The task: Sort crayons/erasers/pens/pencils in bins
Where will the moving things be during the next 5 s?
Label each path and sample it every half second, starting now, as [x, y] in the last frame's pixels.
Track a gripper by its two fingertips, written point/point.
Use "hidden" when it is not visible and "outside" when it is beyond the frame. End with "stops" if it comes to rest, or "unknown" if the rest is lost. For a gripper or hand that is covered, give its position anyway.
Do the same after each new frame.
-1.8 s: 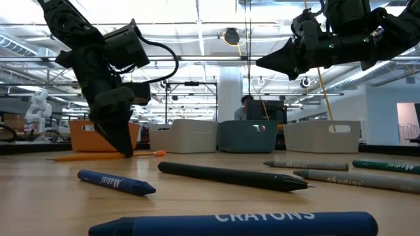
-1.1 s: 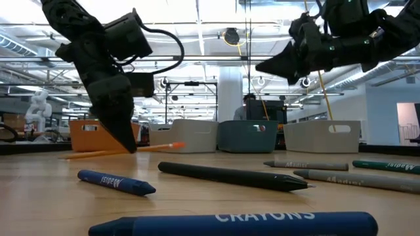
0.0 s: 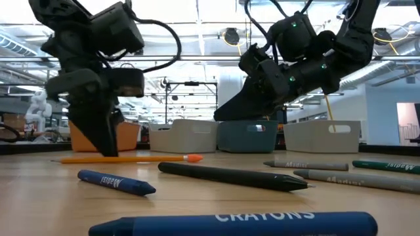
orange pencil with eraser cap: [128, 159] [126, 159] [132, 159] [129, 159] [129, 159] [127, 160] [116, 161] [106, 162] [106, 162] [112, 161] [113, 160]
robot's left gripper: [112, 160]/[108, 158] [50, 158]/[38, 156] [60, 159]/[56, 159] [60, 153]/[57, 152] [60, 158]/[58, 157] [60, 158]/[58, 158] [60, 163]/[57, 163] [43, 155]/[39, 154] [9, 174]/[4, 174] [19, 175]/[17, 175] [23, 177]/[23, 177]
robot's right gripper: [214, 115]/[214, 118] [212, 108]/[212, 112] [212, 104]/[211, 108] [212, 104]/[211, 108] [212, 105]/[211, 108] [212, 105]/[211, 109] [214, 112]/[213, 115] [213, 109]/[212, 115] [207, 99]/[206, 105] [201, 125]/[200, 128] [207, 129]/[203, 135]

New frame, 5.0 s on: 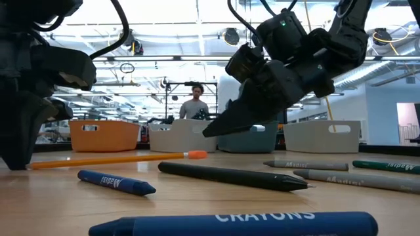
orange pencil with eraser cap: [113, 160] [115, 160] [118, 160] [124, 155] [130, 150] [148, 130] [217, 99] [286, 101] [297, 111] [308, 121] [314, 132]
robot's left gripper: [23, 177]/[23, 177] [27, 177]/[27, 177] [32, 176]/[32, 176] [33, 176]/[33, 176] [39, 144]/[28, 142] [81, 98]/[78, 96] [123, 86]/[123, 86] [134, 78]/[134, 77] stops
robot's right gripper: [207, 129]/[203, 135] [197, 154]/[193, 155] [196, 164]/[192, 164] [189, 168]/[188, 168] [189, 168]/[188, 168] [202, 134]/[201, 134] [249, 96]/[250, 96] [310, 89]/[312, 89] [326, 118]/[328, 118] [331, 117]/[333, 118] [334, 122]/[335, 122]

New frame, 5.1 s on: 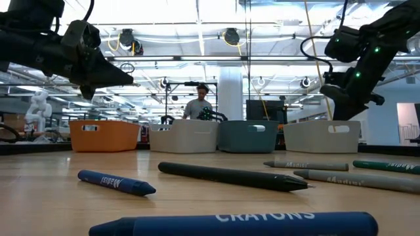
green crayon: [392, 167] [392, 167] [392, 167] [392, 167] [392, 167] [392, 167] [392, 167] [392, 167] [394, 167] [341, 138] [288, 109]
robot's left gripper: [133, 80]/[133, 79] [133, 81]/[133, 81] [133, 93]/[133, 93] [135, 94]/[135, 94] [136, 95]/[136, 95] [137, 93]/[137, 93] [137, 94]/[137, 93] [137, 94]/[137, 94] [136, 95]/[136, 95] [135, 97]/[136, 97] [135, 99]/[135, 99]
robot's right gripper: [334, 124]/[336, 124] [333, 124]/[340, 124] [327, 108]/[334, 109] [320, 97]/[320, 97] [318, 110]/[319, 110] [341, 122]/[341, 123] [360, 133]/[372, 138] [370, 169]/[382, 171] [383, 176]/[386, 176] [369, 158]/[372, 158] [296, 99]/[298, 101]

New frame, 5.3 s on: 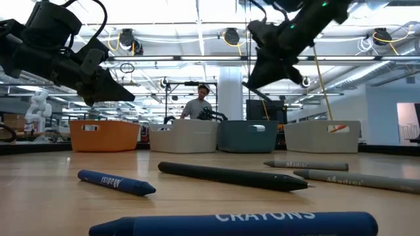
green crayon: [257, 92] [245, 92] [251, 128] hidden hidden hidden hidden hidden hidden hidden hidden
robot's right gripper: [248, 87]/[250, 89] [240, 88]/[242, 88] [245, 125]/[246, 126] [240, 136]/[242, 136] [239, 97]/[242, 98] [259, 80]/[259, 80] [267, 74]/[267, 74] [273, 69]/[273, 69] [274, 71]/[274, 71] [292, 97]/[292, 97] [315, 132]/[315, 135]

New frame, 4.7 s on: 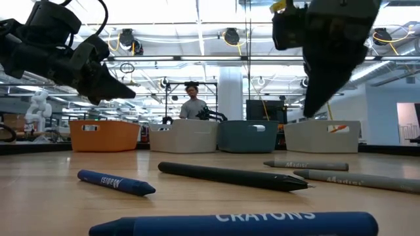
gray crayon: [306, 165] [306, 165] [306, 165] [306, 166] [304, 144] [279, 112] [254, 89] [248, 96] hidden hidden hidden
robot's right gripper: [306, 116]/[306, 117] [316, 146]/[315, 146] [323, 178]/[321, 174] [327, 183]/[327, 182] [318, 151]/[318, 151] [296, 103]/[296, 104] [258, 92]/[259, 93] [248, 111]/[249, 111] [250, 138]/[251, 138] [245, 140]/[248, 140] [252, 101]/[255, 101]

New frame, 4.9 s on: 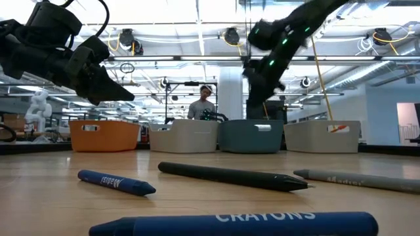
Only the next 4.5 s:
robot's left gripper: [134, 98]/[134, 98] [136, 93]/[136, 93] [138, 87]/[138, 87] [143, 76]/[143, 75] [143, 76]/[143, 75] [143, 76]/[143, 75] [142, 80]/[142, 80] [142, 82]/[142, 81] [141, 83]/[141, 83] [143, 78]/[143, 76]
robot's right gripper: [248, 108]/[252, 108] [269, 92]/[269, 92] [279, 82]/[279, 82] [279, 81]/[279, 81] [278, 80]/[278, 80] [278, 80]/[278, 80] [272, 79]/[272, 79] [276, 82]/[276, 82] [284, 98]/[284, 98] [295, 104]/[295, 104]

